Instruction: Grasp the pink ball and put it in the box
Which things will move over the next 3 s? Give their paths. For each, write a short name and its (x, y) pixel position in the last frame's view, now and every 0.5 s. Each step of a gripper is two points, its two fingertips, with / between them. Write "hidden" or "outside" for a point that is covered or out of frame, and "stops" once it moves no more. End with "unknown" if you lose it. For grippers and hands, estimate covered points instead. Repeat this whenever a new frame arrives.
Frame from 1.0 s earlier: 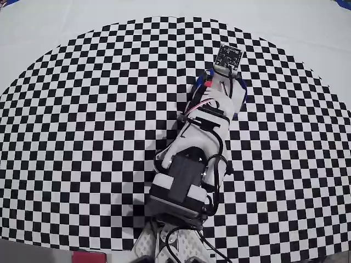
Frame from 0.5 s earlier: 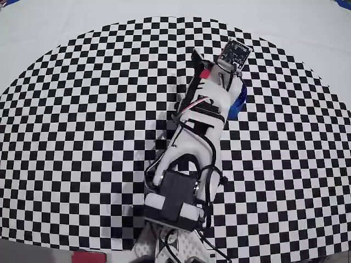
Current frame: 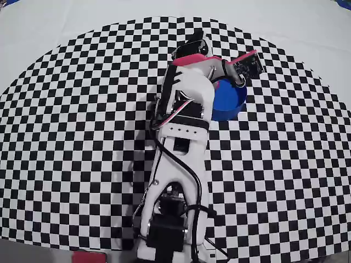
gripper: (207, 15)/(206, 14) (173, 59)/(173, 59) (170, 97)/(170, 97) (172, 118)/(172, 118) stops

